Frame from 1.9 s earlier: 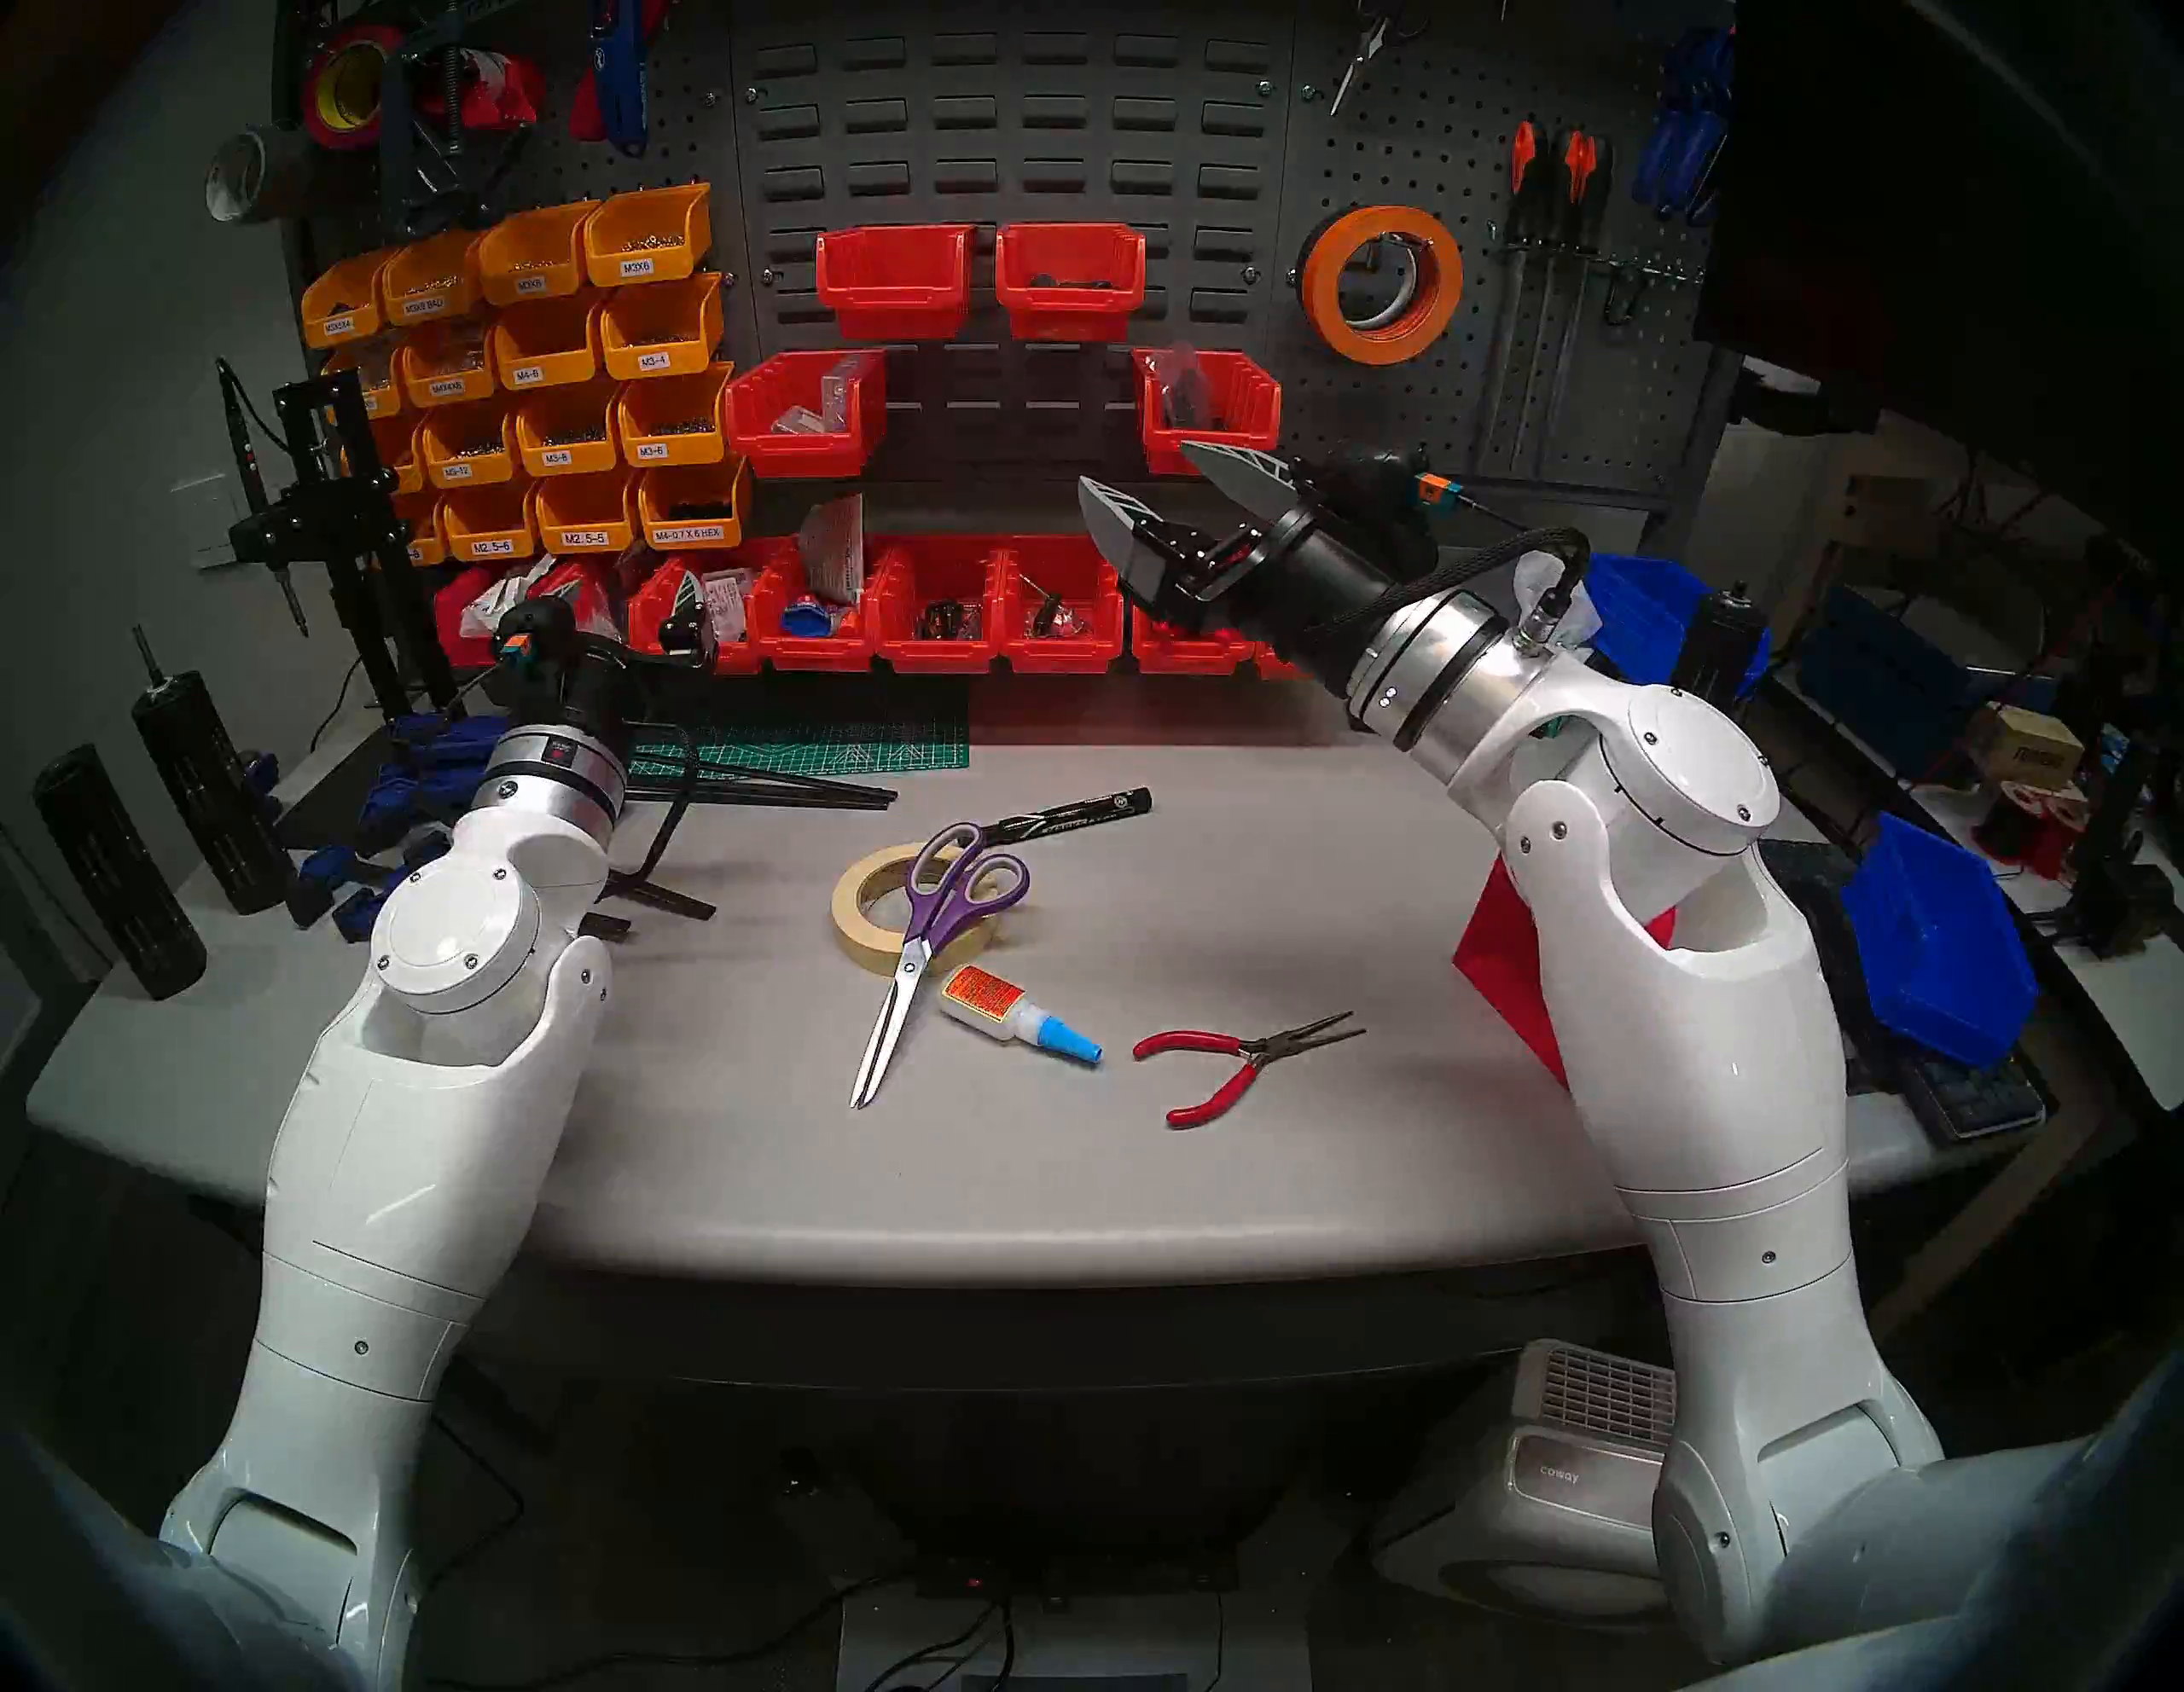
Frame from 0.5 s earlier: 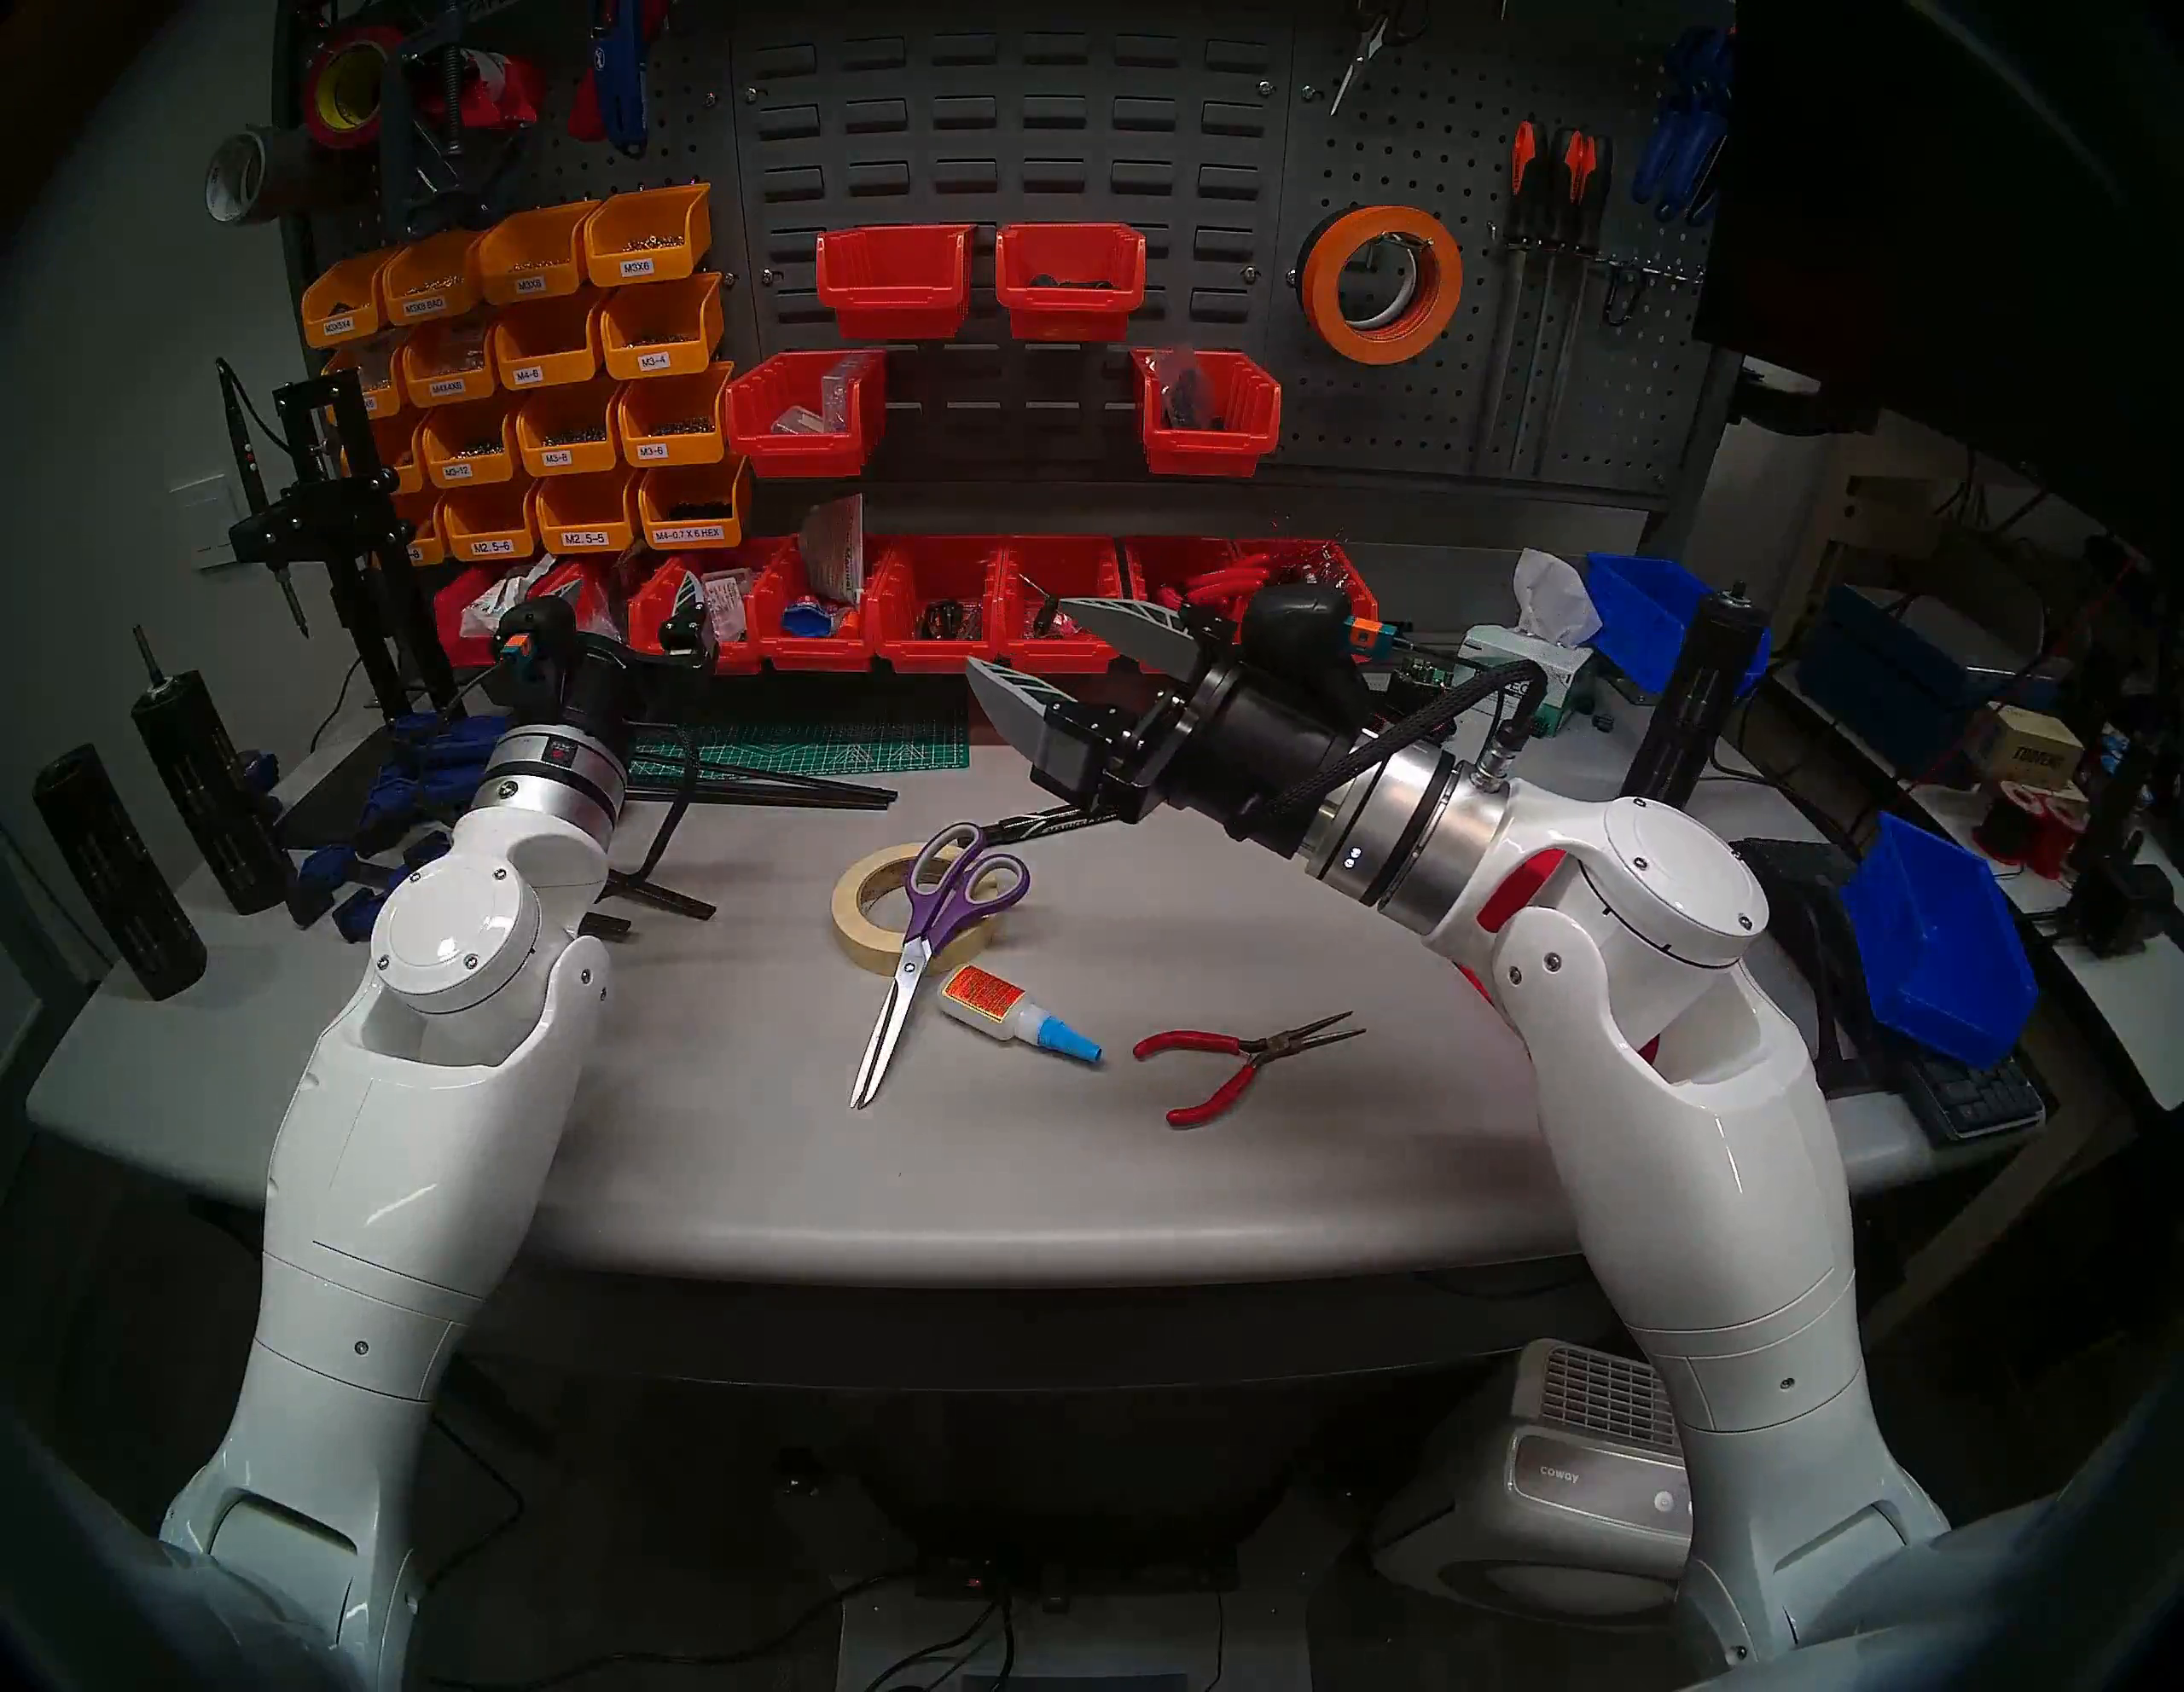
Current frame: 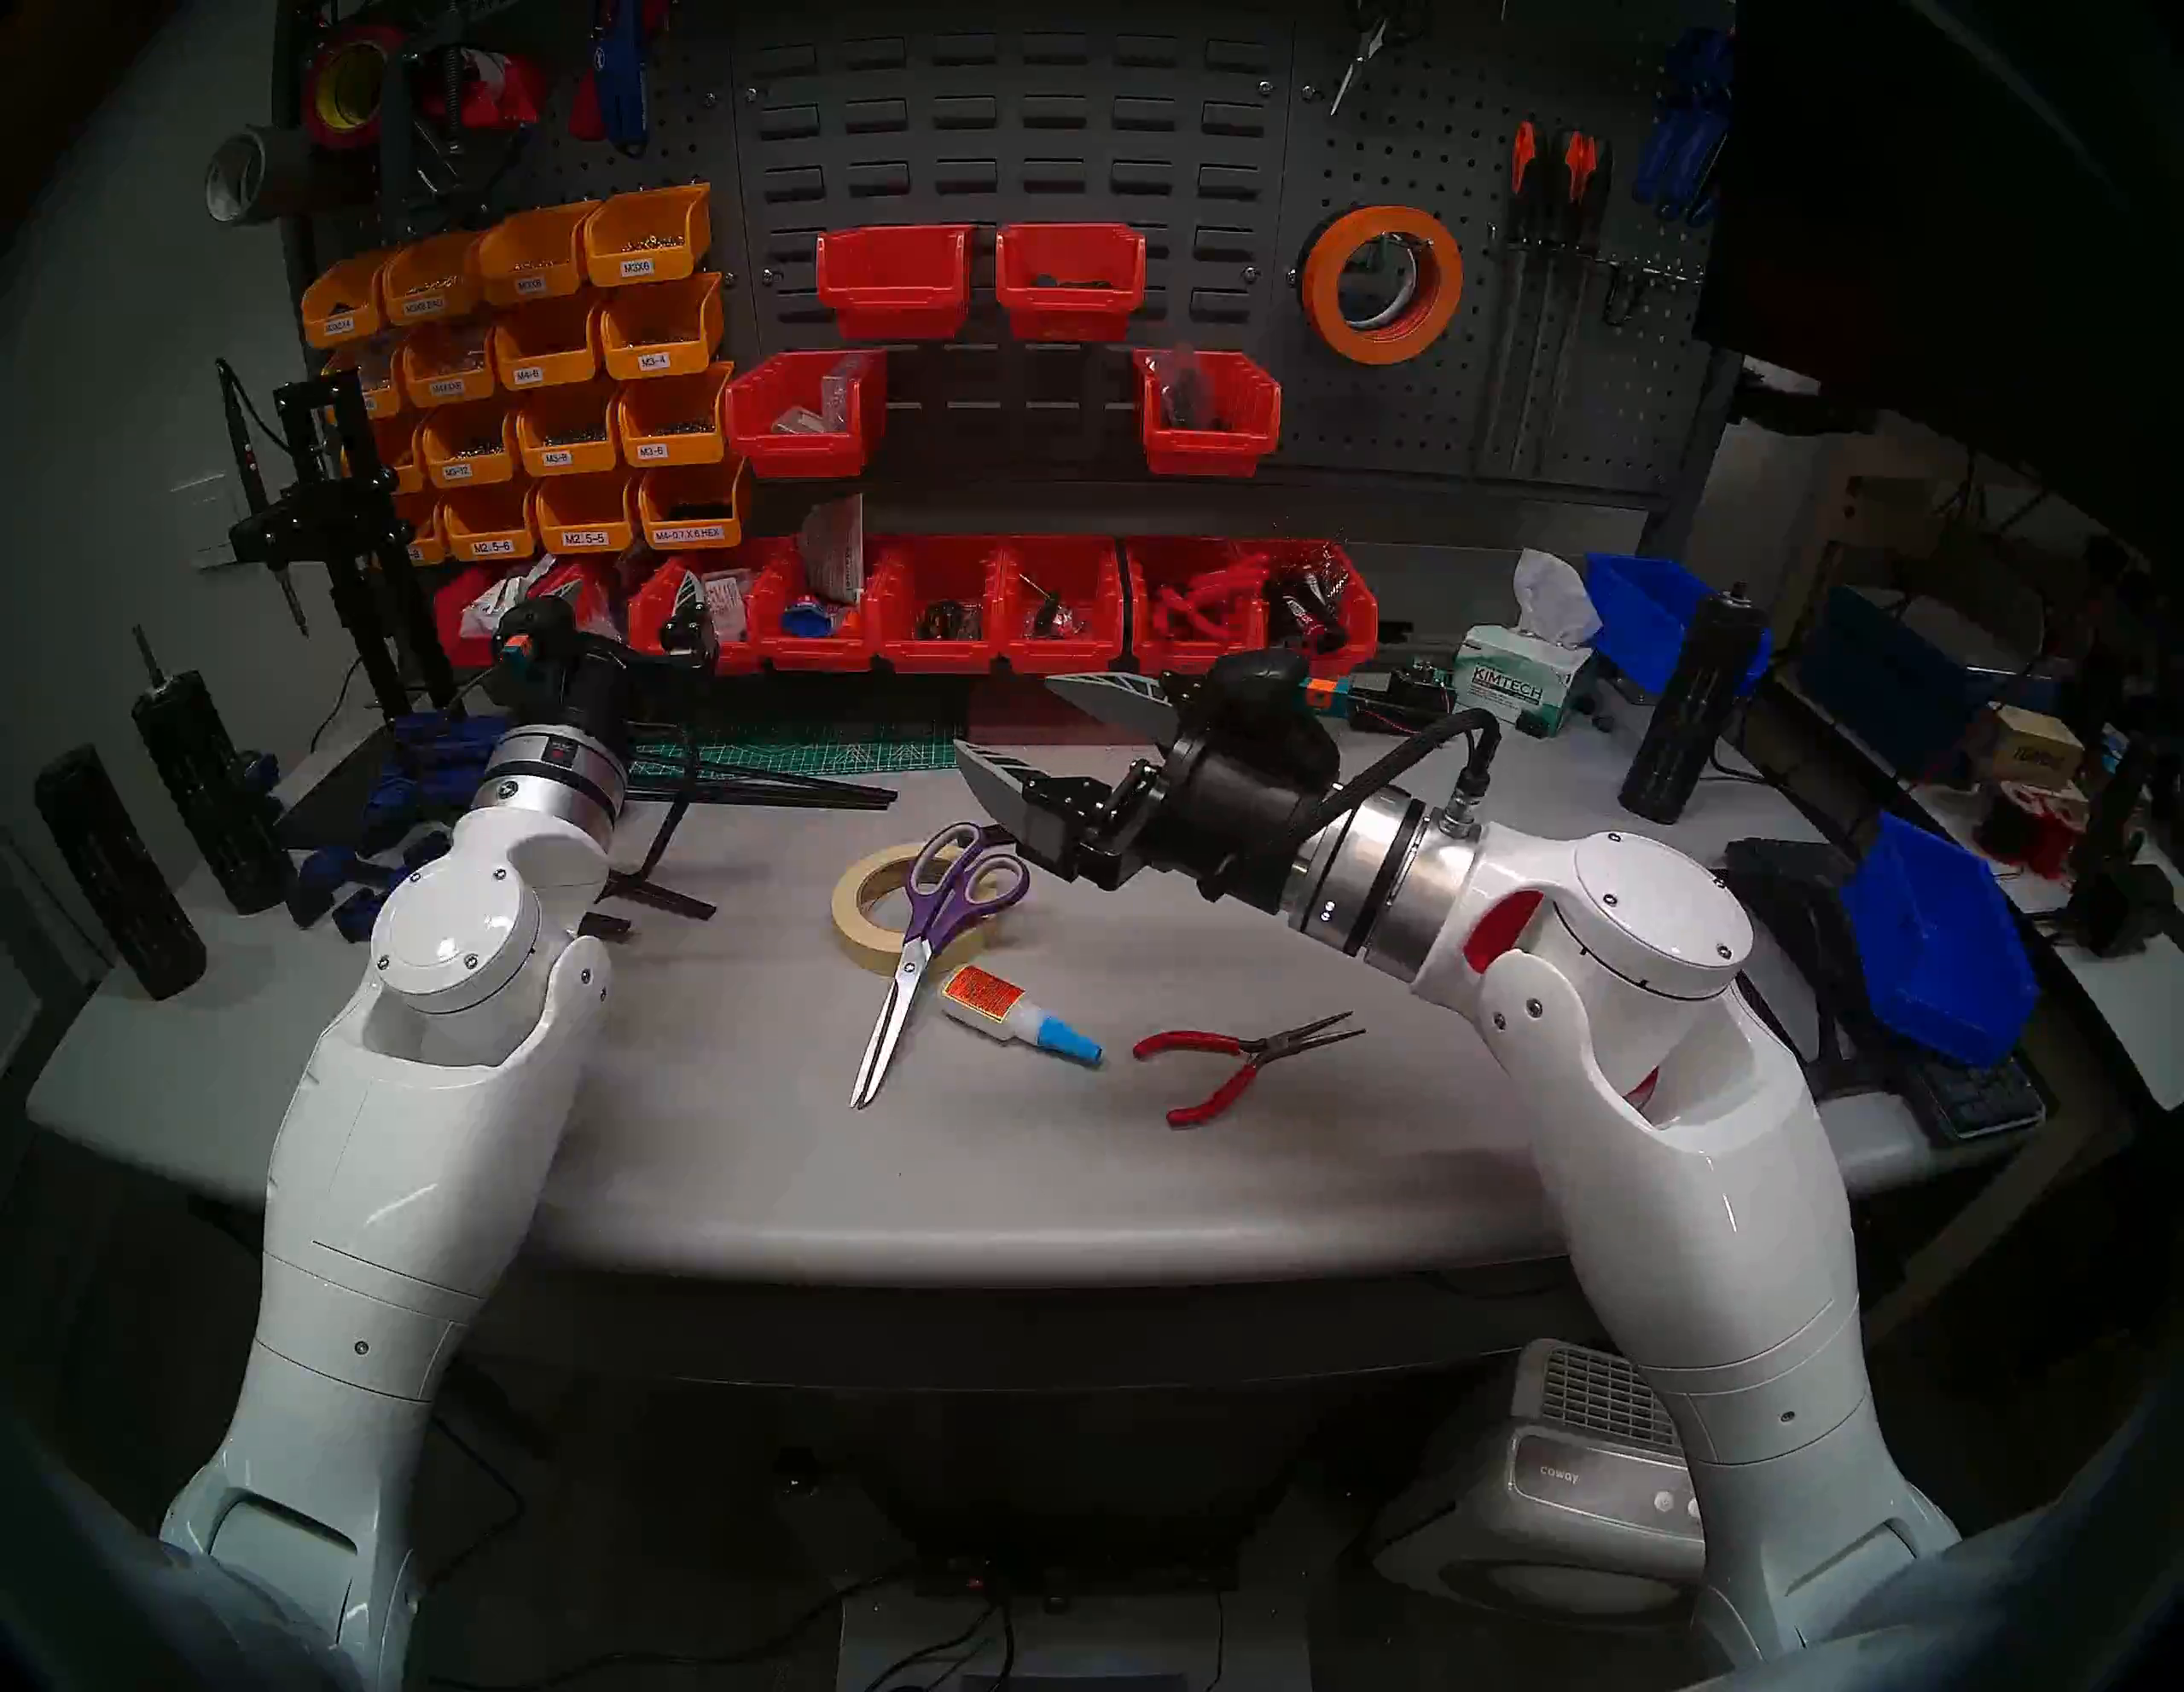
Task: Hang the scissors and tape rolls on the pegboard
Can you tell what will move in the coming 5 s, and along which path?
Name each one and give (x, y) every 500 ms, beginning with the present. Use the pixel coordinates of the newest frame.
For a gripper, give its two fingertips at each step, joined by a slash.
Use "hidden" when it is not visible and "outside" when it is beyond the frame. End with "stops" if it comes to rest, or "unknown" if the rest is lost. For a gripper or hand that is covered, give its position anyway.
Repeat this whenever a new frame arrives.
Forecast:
robot's right gripper: (1111, 718)/(1032, 784) (1124, 764)/(1046, 830) (1144, 770)/(1065, 833) (1168, 739)/(1081, 797) (1168, 732)/(1080, 790) (1163, 730)/(1075, 789) (1145, 743)/(1058, 803) (1029, 849)/(945, 921) (1018, 907)/(932, 975) (972, 938)/(883, 1001) (949, 943)/(858, 997)

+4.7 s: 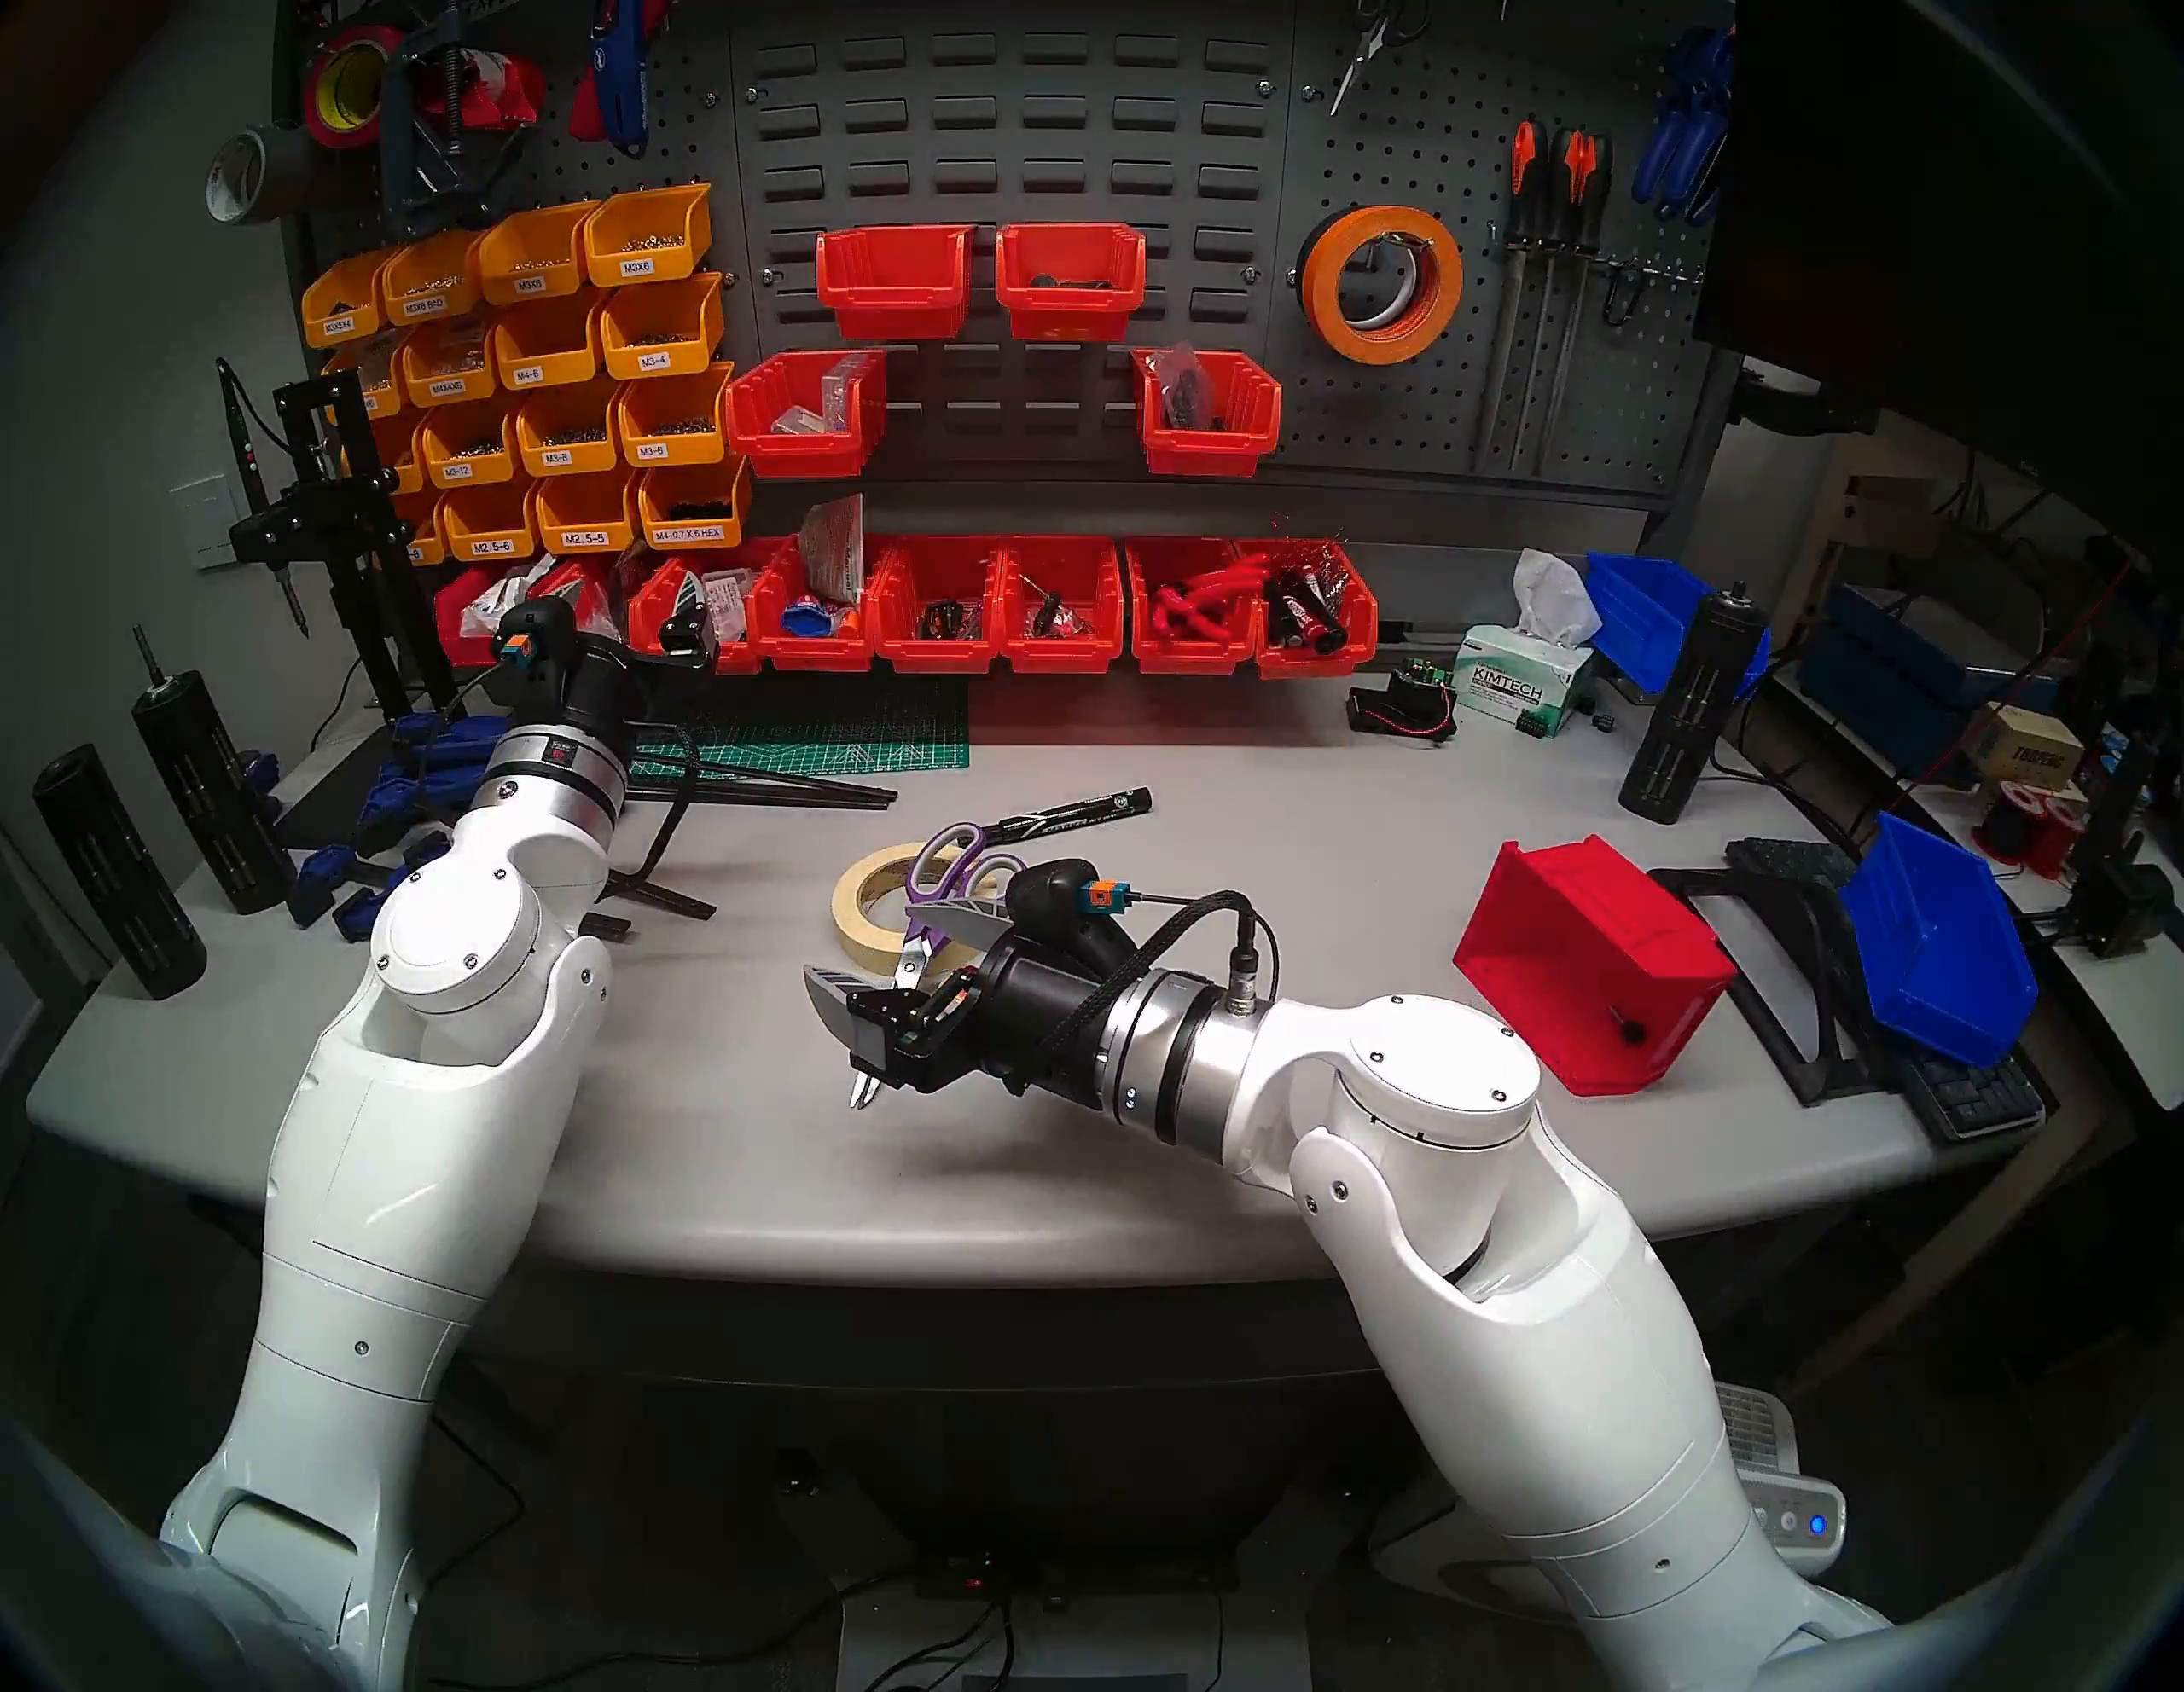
robot's right gripper: (958, 940)/(868, 999) (949, 934)/(857, 986) (967, 916)/(870, 960) (965, 915)/(868, 957) (954, 919)/(859, 965) (990, 938)/(893, 982) (998, 958)/(903, 1004) (992, 960)/(896, 1013) (974, 971)/(881, 1044) (973, 974)/(882, 1054) (973, 992)/(881, 1074)

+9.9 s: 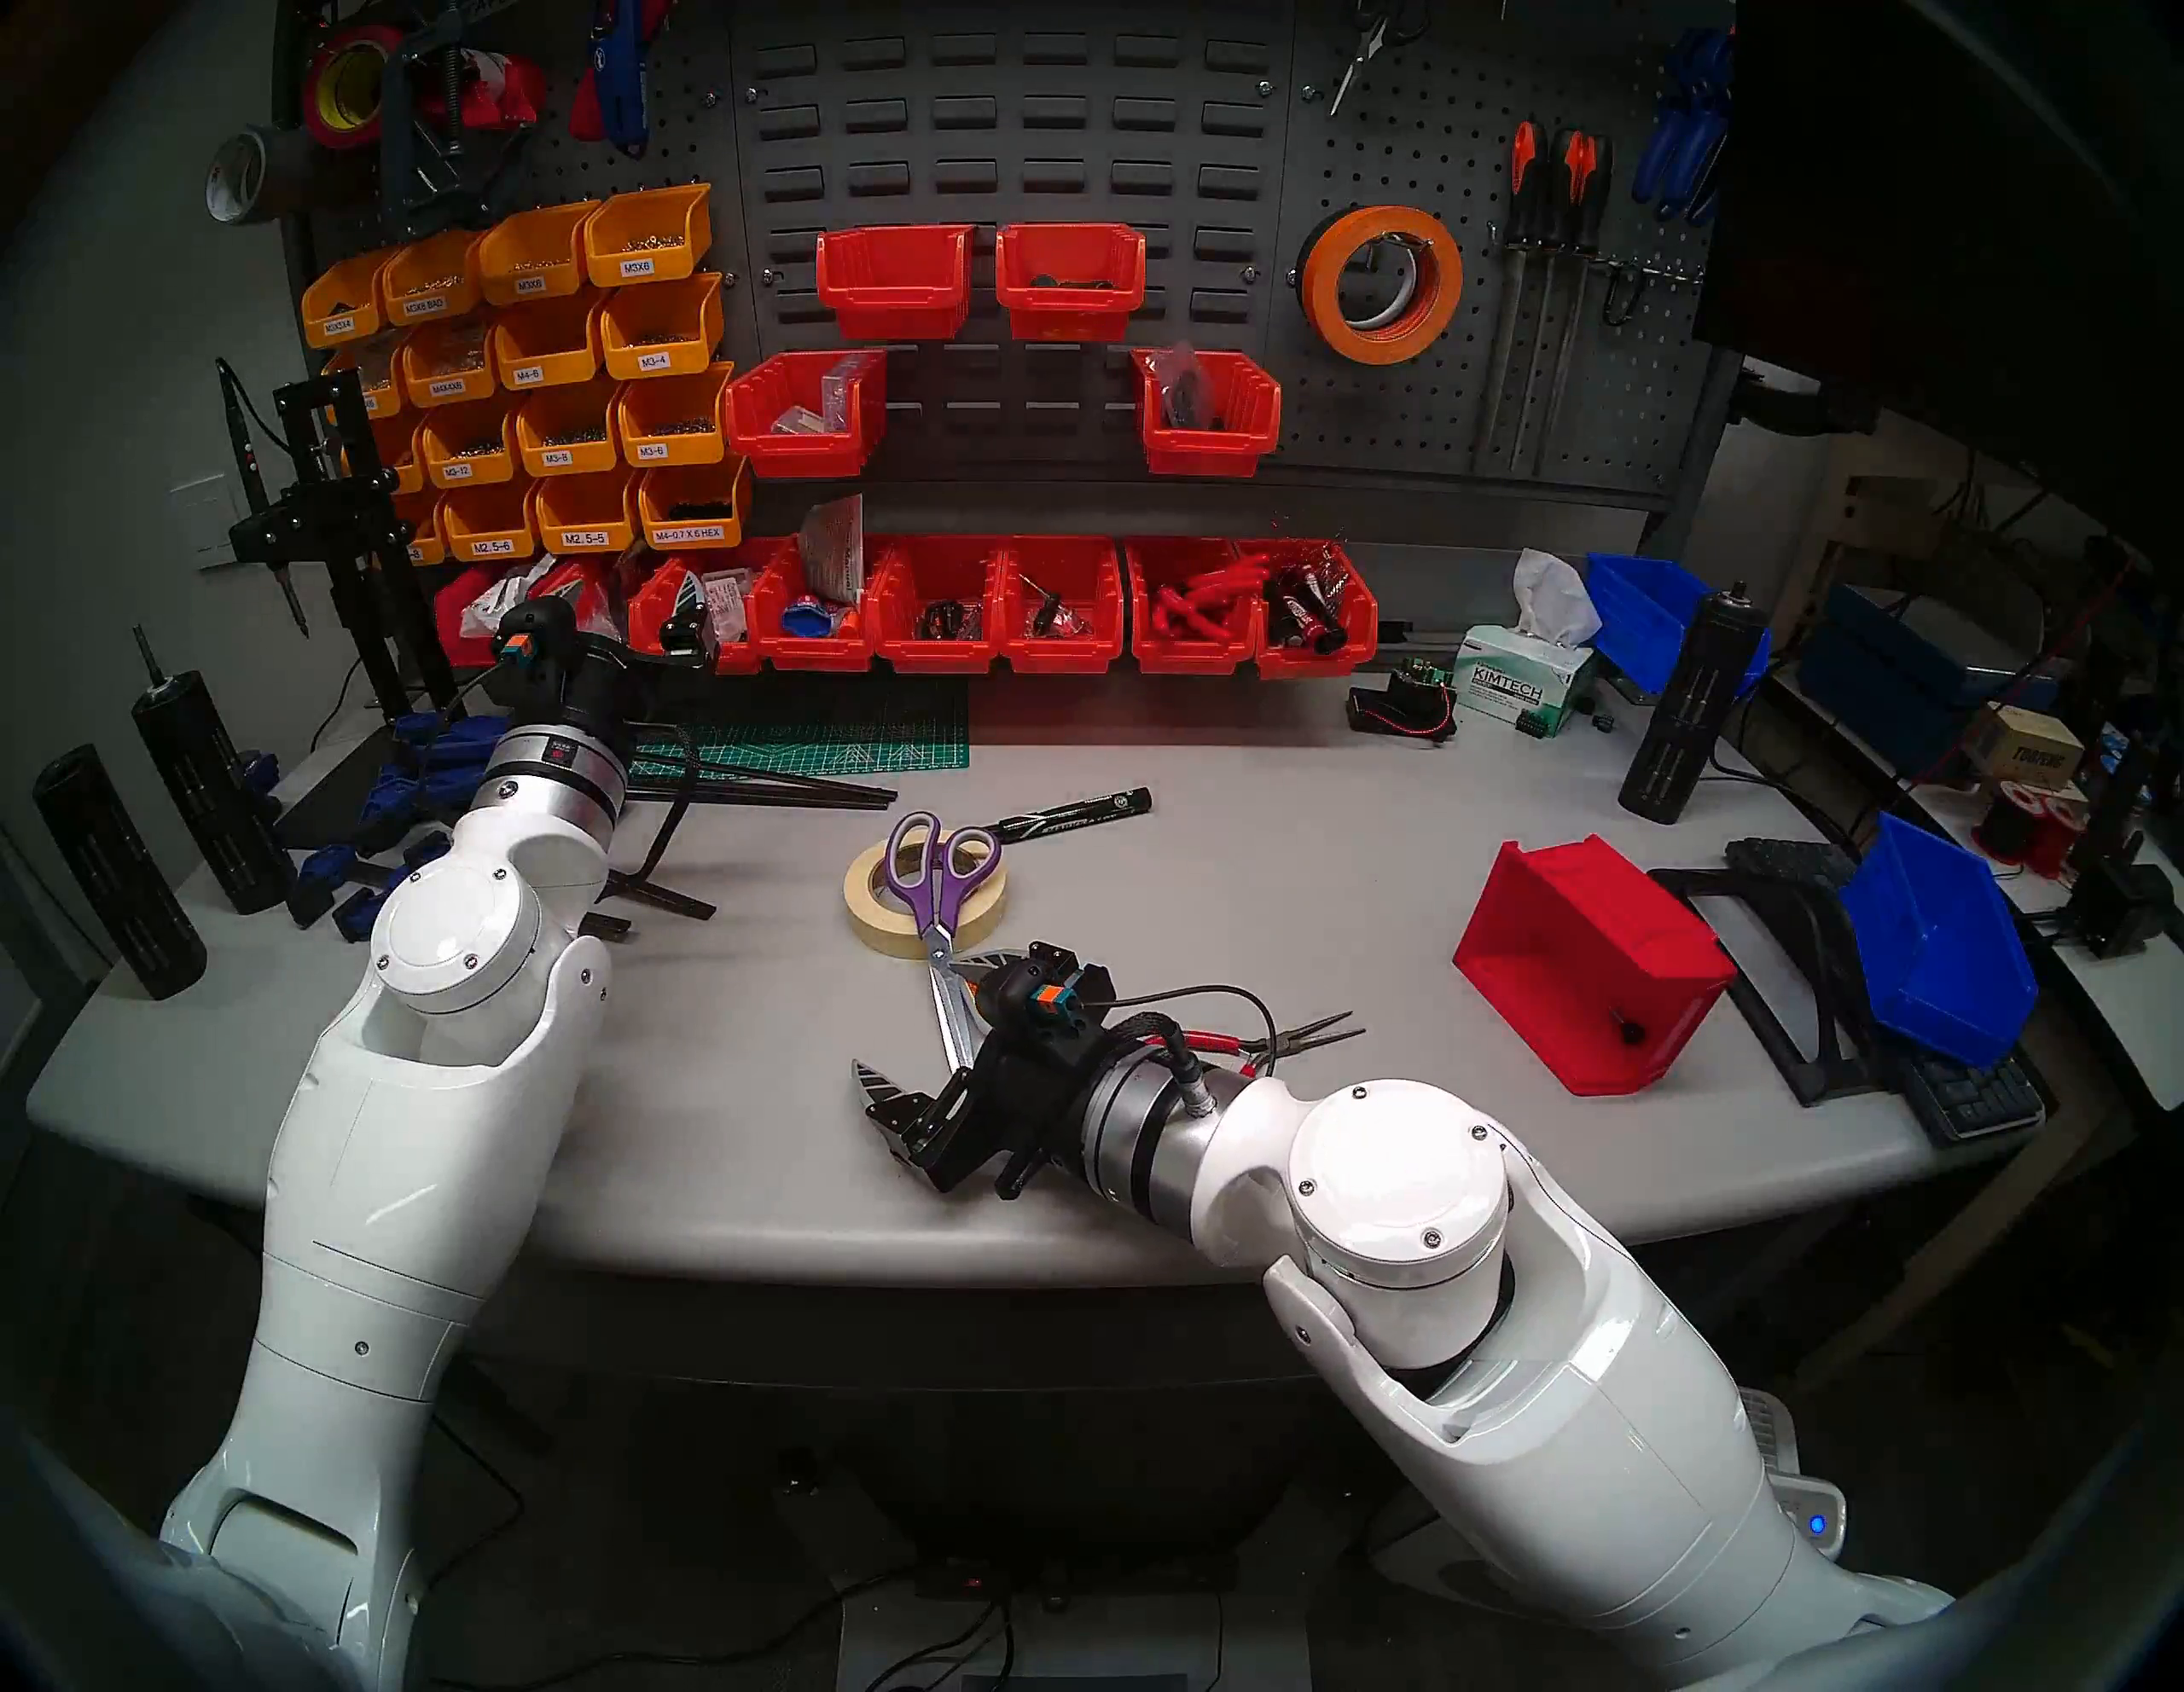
robot's right gripper: (996, 999)/(904, 1091) (986, 998)/(897, 1094) (987, 993)/(898, 1088) (989, 989)/(900, 1082) (996, 983)/(903, 1069) (990, 981)/(893, 1059) (971, 975)/(872, 1052) (961, 970)/(862, 1047) (939, 984)/(901, 1013) (923, 999)/(920, 1001) (925, 1005)/(923, 1007)

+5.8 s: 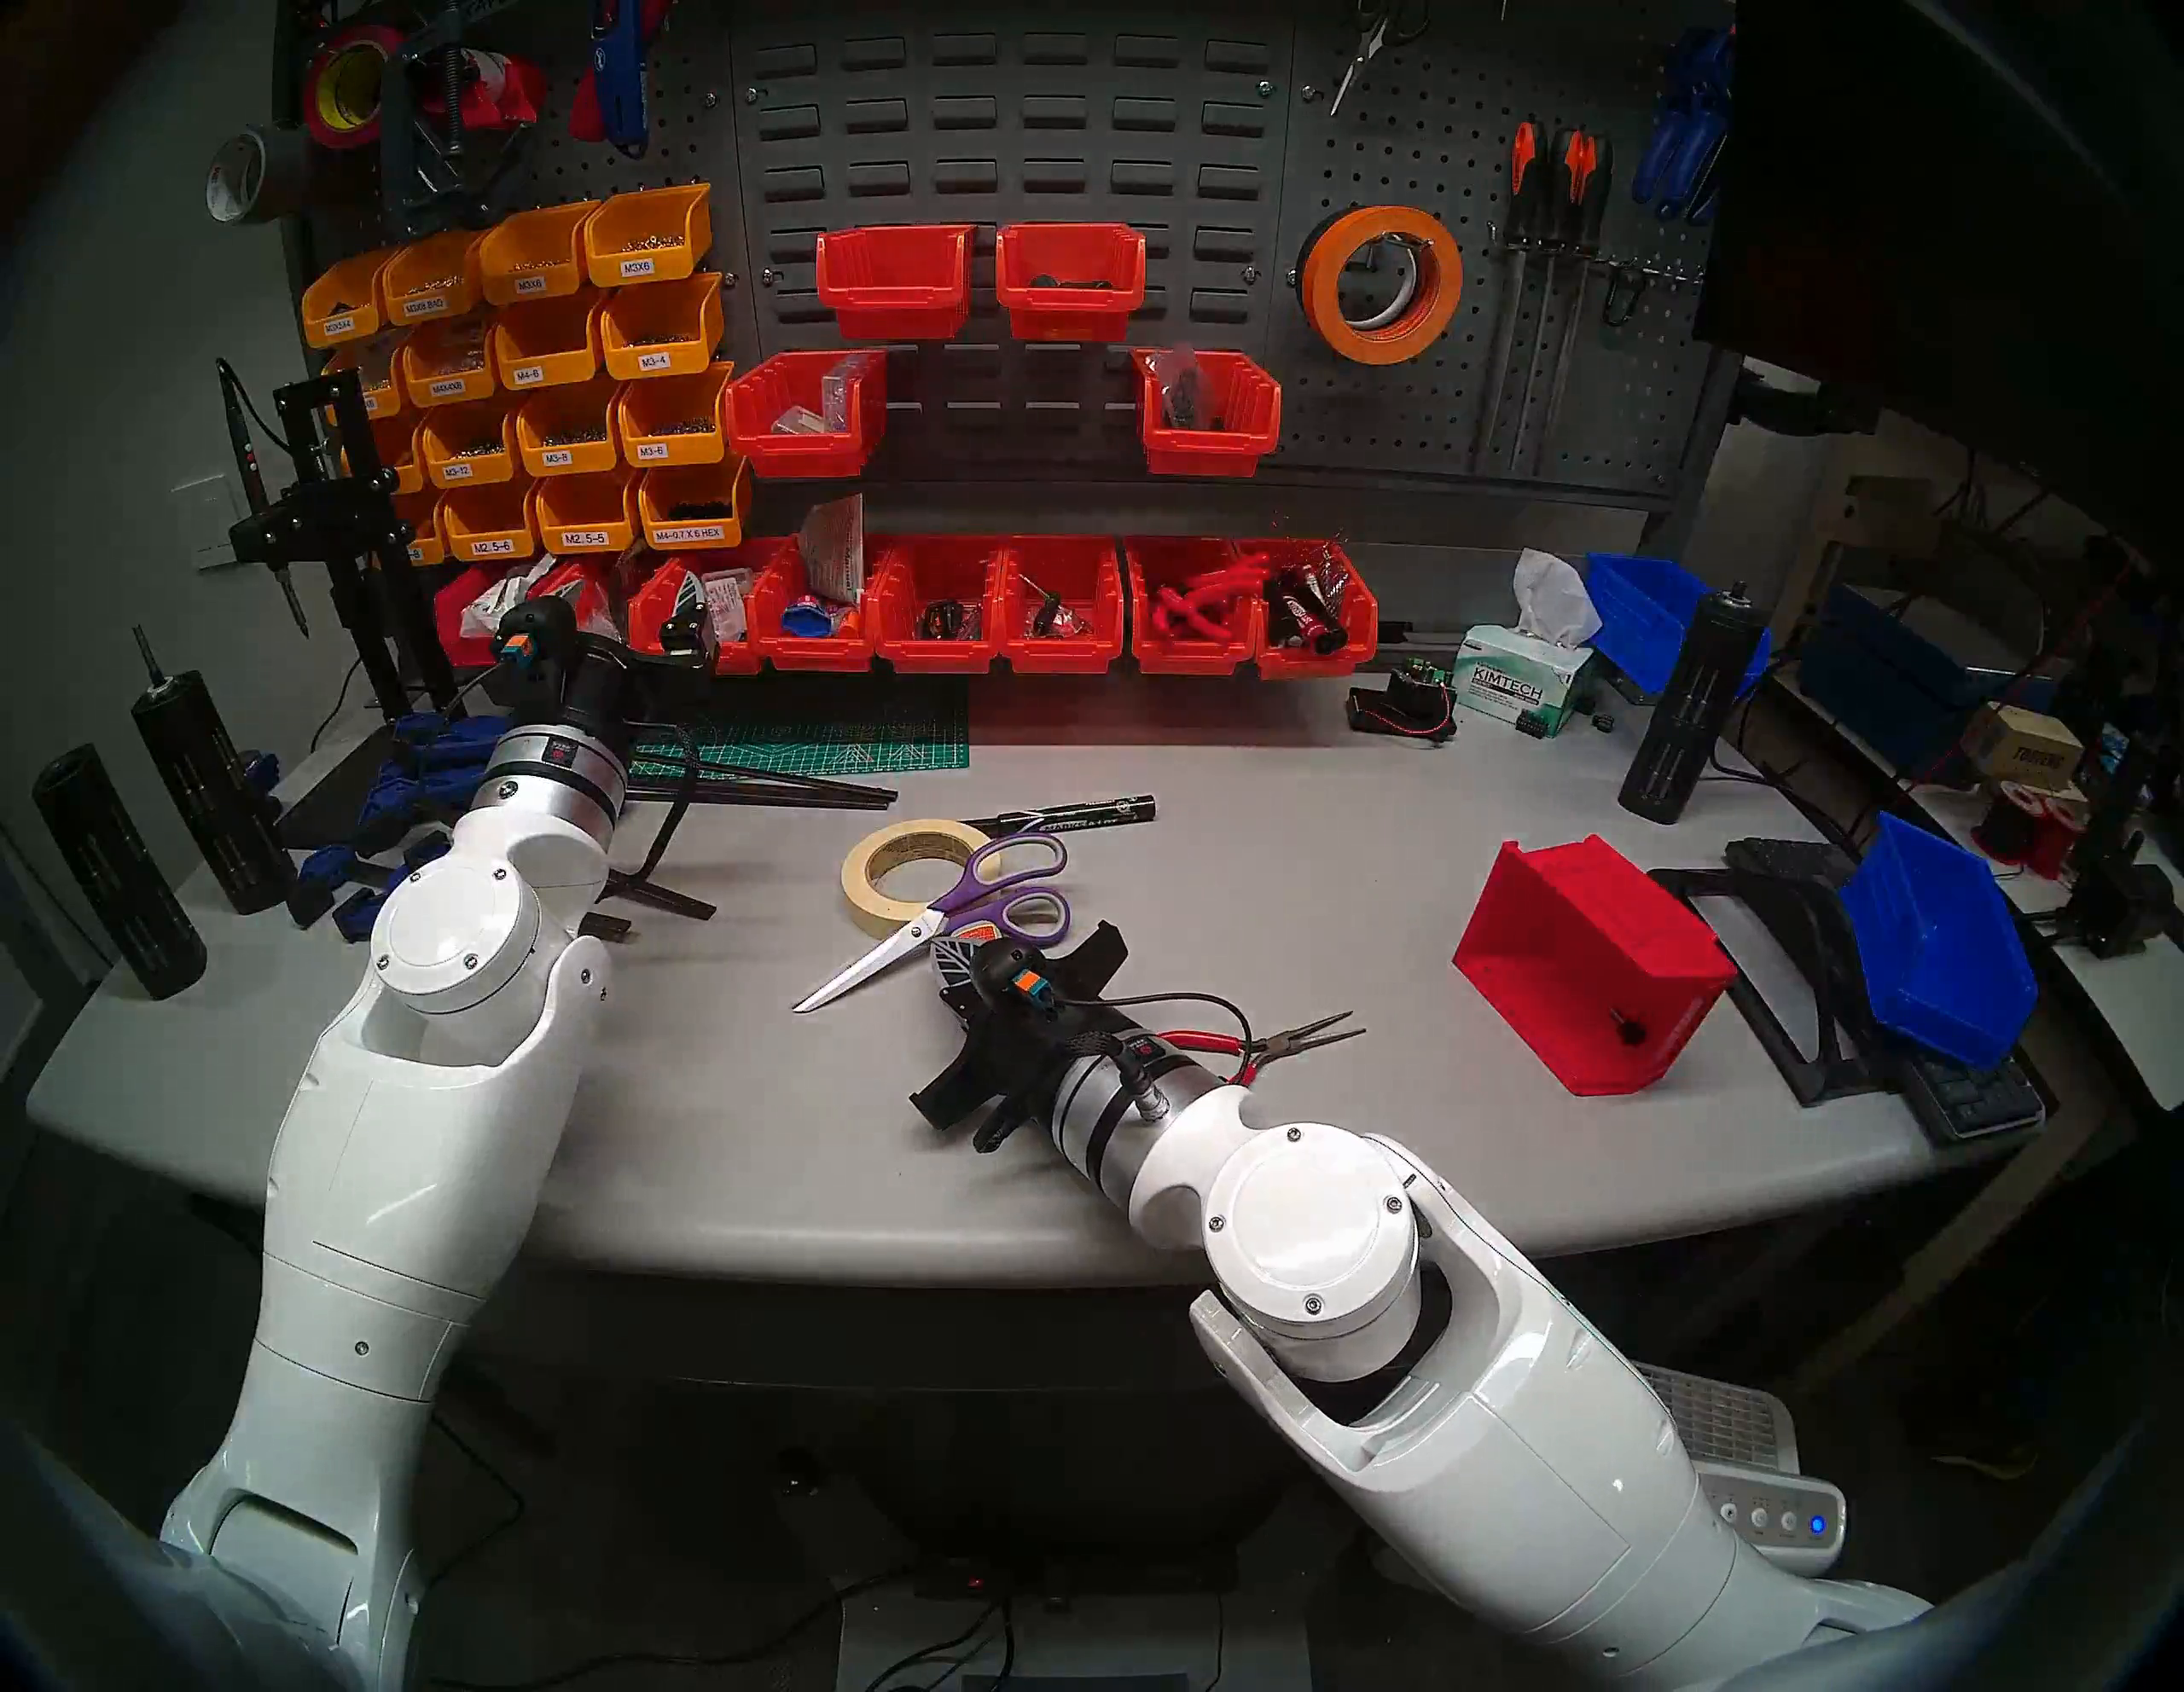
glue bottle with blue cap: (1017, 996) (1094, 947) (1140, 918) hidden (1235, 870) stops
robot's right gripper: (971, 981)/(968, 983) (1052, 936)/(1050, 938) (1083, 917)/(1080, 920) (1213, 869)/(1210, 870) (1242, 862)/(1234, 867) (1241, 843)/(1155, 901) (1130, 888)/(1043, 958) (1106, 897)/(1021, 973) (1095, 892)/(1007, 966) (1104, 880)/(1017, 948) (1087, 858)/(998, 916)

